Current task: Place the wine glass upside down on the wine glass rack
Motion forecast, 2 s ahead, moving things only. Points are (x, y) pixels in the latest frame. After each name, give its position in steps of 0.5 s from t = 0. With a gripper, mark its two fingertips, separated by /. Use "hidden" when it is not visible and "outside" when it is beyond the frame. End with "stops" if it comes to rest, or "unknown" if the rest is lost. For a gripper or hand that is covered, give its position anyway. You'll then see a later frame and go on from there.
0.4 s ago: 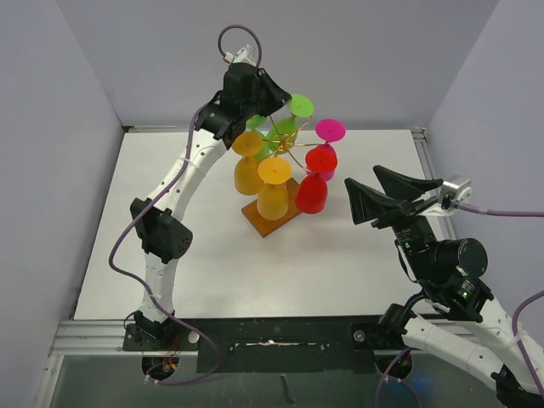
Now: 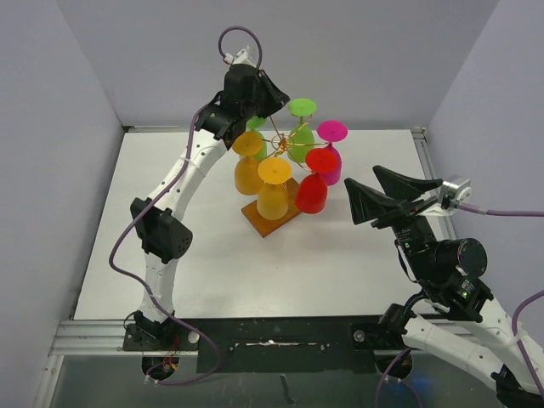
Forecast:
robot's left gripper: (285, 98)/(286, 97) (280, 91)/(285, 89) (231, 106)/(248, 105) (178, 195)/(198, 193) (145, 198)/(167, 196)
robot's right gripper: (347, 175)/(371, 165) (343, 175)/(368, 166) (343, 186)/(372, 186) (367, 206)/(400, 214) (404, 203)/(436, 212)

